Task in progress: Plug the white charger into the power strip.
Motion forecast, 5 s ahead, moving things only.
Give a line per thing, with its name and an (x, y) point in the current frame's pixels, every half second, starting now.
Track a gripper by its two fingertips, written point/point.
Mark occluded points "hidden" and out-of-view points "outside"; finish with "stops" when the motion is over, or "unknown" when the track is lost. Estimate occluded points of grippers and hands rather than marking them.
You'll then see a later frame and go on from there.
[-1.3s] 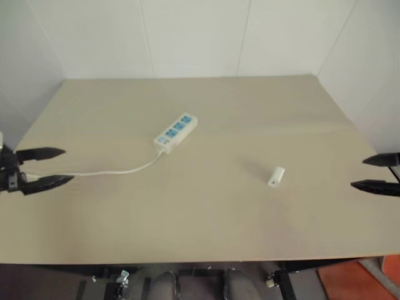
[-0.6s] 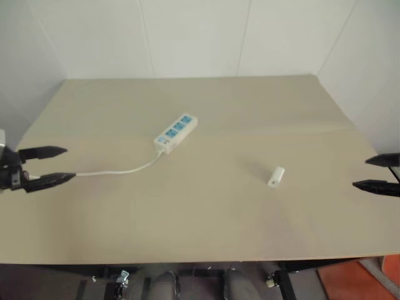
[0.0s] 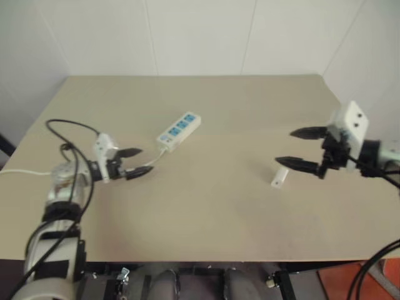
white power strip with blue sockets: (179, 132) (178, 135) (177, 138) (173, 148) (171, 156) (169, 165) (171, 168) (174, 167) (176, 166) (178, 166) (190, 177)
left gripper: (143, 150)/(154, 167) (147, 154)/(155, 166) (152, 158)/(156, 166) (151, 169)/(152, 172) (141, 168)/(148, 177) (132, 166)/(144, 181) (135, 165)/(149, 183) (146, 166)/(160, 182) (150, 164)/(164, 181) (154, 164)/(168, 180) (165, 171)/(173, 190)
right gripper: (289, 134)/(274, 159) (274, 135)/(260, 161) (259, 136)/(245, 162) (245, 141)/(233, 166) (243, 142)/(230, 168) (240, 144)/(228, 169) (242, 144)/(230, 169) (247, 144)/(234, 169) (248, 145)/(235, 169) (249, 146)/(236, 170) (262, 144)/(252, 170)

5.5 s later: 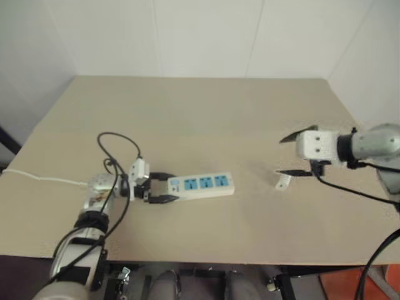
white power strip with blue sockets: (201, 186) (202, 188) (202, 188) (202, 188) (202, 188) (202, 189) (202, 192) stops
white charger: (284, 180) (283, 180) (283, 180) (282, 180) (283, 181) (277, 170) (257, 153) (228, 148) (205, 160) (194, 171) (193, 175)
right gripper: (279, 142)/(276, 171) (276, 169)/(293, 186) (272, 181)/(298, 191) (267, 182)/(294, 192) (273, 185)/(284, 188) (267, 173)/(278, 177) (249, 149)/(252, 158) (221, 137)/(218, 148) (198, 147)/(196, 158) (187, 161)/(185, 171) (186, 164)/(183, 174)

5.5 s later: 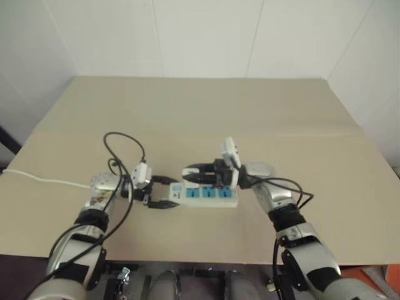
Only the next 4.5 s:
left gripper: (179, 182)/(180, 204) (179, 182)/(179, 204) (179, 182)/(179, 204) (179, 182)/(179, 205) (178, 182)/(179, 205) (178, 182)/(178, 205) (177, 183)/(178, 208) (159, 172)/(158, 200) (121, 170)/(120, 199) (106, 176)/(106, 204)
right gripper: (184, 167)/(182, 178) (186, 169)/(183, 178) (186, 170)/(183, 180) (187, 173)/(184, 183) (187, 174)/(184, 186) (187, 174)/(183, 188) (186, 173)/(184, 193) (207, 168)/(207, 194) (260, 164)/(262, 192) (287, 166)/(289, 195)

